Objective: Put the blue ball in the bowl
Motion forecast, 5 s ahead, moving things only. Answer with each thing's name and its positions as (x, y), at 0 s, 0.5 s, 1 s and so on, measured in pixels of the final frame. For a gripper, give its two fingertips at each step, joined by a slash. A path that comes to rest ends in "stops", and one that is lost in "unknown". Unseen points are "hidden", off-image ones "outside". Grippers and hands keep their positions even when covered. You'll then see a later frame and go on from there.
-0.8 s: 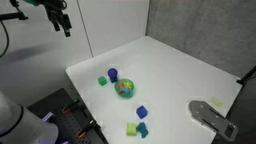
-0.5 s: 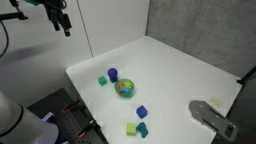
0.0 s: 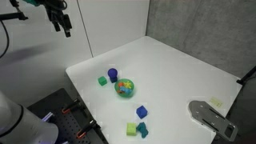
blue ball: (113, 73) (113, 73) (113, 73) (113, 73) (113, 73) (113, 73) (113, 73) (113, 73) (113, 73) (114, 72) (118, 69)
gripper: (68, 37)/(59, 32) (79, 40)/(70, 35) (91, 43)/(82, 39) (102, 49)/(93, 45) (111, 57)/(103, 53) (115, 63)/(108, 59) (115, 67)/(108, 63) (114, 71)/(108, 66) (115, 73)/(109, 69) (115, 73)/(111, 70) (119, 69)/(115, 66)

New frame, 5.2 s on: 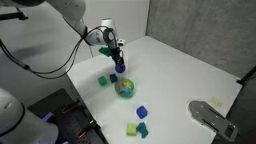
blue ball: (120, 68) (126, 73) (126, 77) (124, 80) (125, 81) (125, 80) (125, 78) stops
gripper: (122, 68)/(118, 65) (128, 72)/(124, 70) (127, 77)/(123, 74) (126, 80)/(122, 77) (126, 81)/(123, 77) (126, 81)/(122, 75) (126, 78)/(122, 71) (124, 75)/(120, 69) (122, 68)/(117, 61) (120, 58)/(113, 53) (113, 49)/(106, 44)

